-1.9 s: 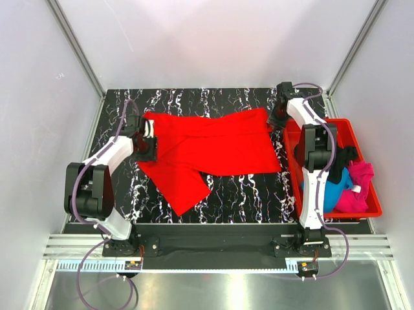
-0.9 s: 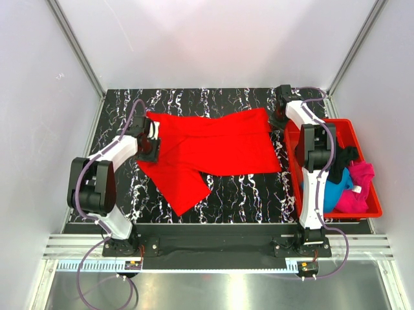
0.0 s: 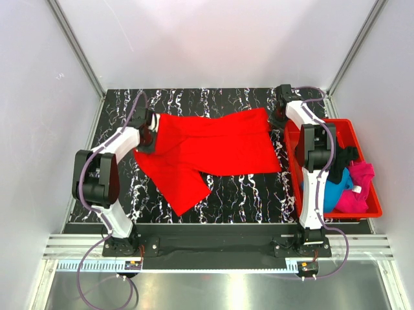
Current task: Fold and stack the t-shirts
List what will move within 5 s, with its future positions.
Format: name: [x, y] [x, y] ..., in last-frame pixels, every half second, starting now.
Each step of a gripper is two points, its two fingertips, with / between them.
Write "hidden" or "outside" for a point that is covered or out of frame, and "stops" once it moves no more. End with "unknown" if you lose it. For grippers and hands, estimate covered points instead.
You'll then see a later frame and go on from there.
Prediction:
left gripper: [146, 152]/[149, 152] [138, 109]/[140, 109] [136, 98]/[138, 98] [137, 92]/[140, 91] [140, 99]/[142, 98] [140, 98]/[142, 97] [140, 98]/[142, 97] [140, 98]/[142, 97] [140, 98]/[142, 97] [140, 97]/[142, 96] [138, 94]/[141, 93]
right gripper: [269, 124]/[271, 126] [268, 116]/[270, 118] [264, 99]/[267, 102] [261, 99]/[266, 104] [256, 124]/[265, 129] [255, 121]/[264, 127] [254, 118]/[263, 124] [254, 121]/[263, 127] [254, 122]/[262, 127] [254, 120]/[261, 125] [256, 104]/[259, 107]

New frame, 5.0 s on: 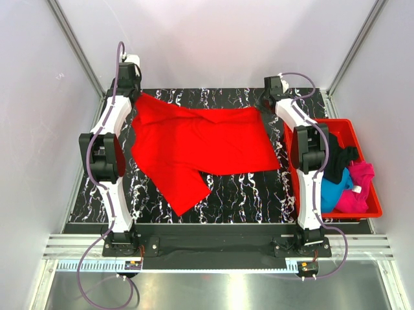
red t-shirt: [198, 145] [199, 137] [199, 134] [199, 136] [199, 139] [199, 139] [199, 139] [199, 137] [199, 136] [199, 137] [199, 140]
left gripper: [138, 94]/[141, 94] [139, 84]/[141, 83] [142, 78]/[145, 78] [147, 84]/[149, 83] [151, 92]/[154, 91] [156, 97]/[158, 96] [158, 98]/[160, 97] [156, 94]/[159, 93] [154, 91]/[156, 90] [150, 93]/[153, 93] [147, 106]/[150, 105]
right gripper: [256, 105]/[259, 108] [260, 87]/[262, 90] [258, 76]/[260, 80] [257, 77]/[261, 84] [254, 86]/[259, 93] [250, 92]/[255, 98] [247, 95]/[250, 99] [247, 89]/[250, 94] [250, 85]/[253, 92] [251, 88]/[255, 95] [251, 92]/[255, 99]

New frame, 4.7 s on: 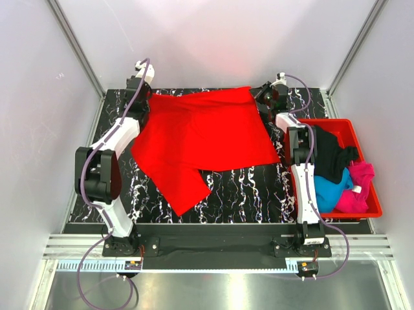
left gripper: [149, 96]/[151, 95] [146, 115]/[149, 114] [143, 133]/[146, 133] [135, 135]/[143, 135] [140, 128]/[150, 128] [147, 125]/[156, 125] [148, 128]/[155, 128] [145, 129]/[152, 130] stops
right gripper: [250, 90]/[254, 98] [251, 94]/[256, 101] [252, 97]/[257, 104] [254, 95]/[260, 102] [254, 94]/[259, 101] [253, 97]/[258, 103] [252, 101]/[258, 107] [252, 102]/[258, 108] [252, 104]/[258, 109] [254, 106]/[260, 112] [257, 109]/[263, 115]

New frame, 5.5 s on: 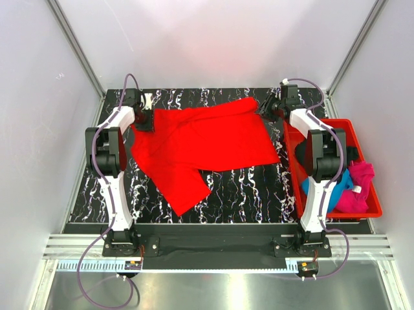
red t-shirt: [199, 144] [199, 144] [199, 144] [199, 144] [199, 144] [199, 144] [197, 144] [194, 145] [191, 145] [191, 145] [190, 151]
left gripper: [145, 131]/[153, 132] [145, 132]/[153, 132] [147, 131]/[154, 132] [149, 128]/[156, 129] [158, 134]/[165, 135] [161, 142]/[169, 142] [144, 143]/[154, 140] [134, 152]/[143, 148] [125, 160]/[133, 156] [141, 173]/[150, 169] [133, 171]/[143, 165]
right gripper: [256, 112]/[261, 117] [257, 111]/[263, 116] [258, 110]/[263, 115] [258, 109]/[263, 114] [260, 108]/[265, 114] [261, 117]/[266, 123] [261, 133]/[267, 138] [261, 148]/[268, 154] [262, 164]/[269, 169] [258, 157]/[265, 162] [260, 167]/[268, 172]

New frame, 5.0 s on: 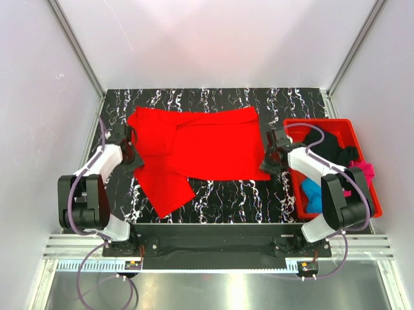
left gripper: [133, 171]/[143, 165] [146, 125]/[160, 123] [162, 119]/[174, 120] [168, 119]/[178, 121] [169, 118]/[179, 119] [170, 119]/[179, 121] [174, 119]/[181, 121] [178, 122]/[183, 123] [176, 122]/[180, 123] [175, 125]/[178, 125] [173, 125]/[176, 126]
right gripper: [261, 167]/[268, 172] [259, 102]/[263, 109] [252, 102]/[258, 108] [253, 101]/[259, 108] [255, 104]/[261, 110] [255, 105]/[260, 110] [254, 106]/[258, 109] [253, 102]/[256, 104] [253, 102]/[256, 104] [253, 105]/[256, 107] [254, 106]/[257, 108]

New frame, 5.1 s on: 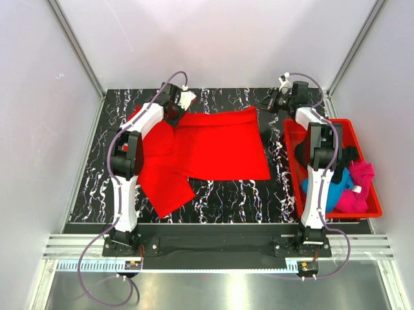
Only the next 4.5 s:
left gripper: [173, 125]/[176, 126] [173, 134]/[176, 134] [169, 119]/[177, 121] [162, 118]/[169, 120] [157, 118]/[164, 120] [152, 113]/[161, 114] [138, 122]/[149, 121] [124, 154]/[134, 150] [128, 150]/[139, 146] [129, 152]/[140, 148]
right gripper: [254, 106]/[257, 108] [257, 128]/[259, 131] [260, 115]/[265, 119] [256, 110]/[262, 114] [256, 111]/[261, 116] [258, 109]/[263, 114] [254, 111]/[260, 116] [207, 135]/[216, 139] [177, 142]/[187, 146] [170, 146]/[180, 150]

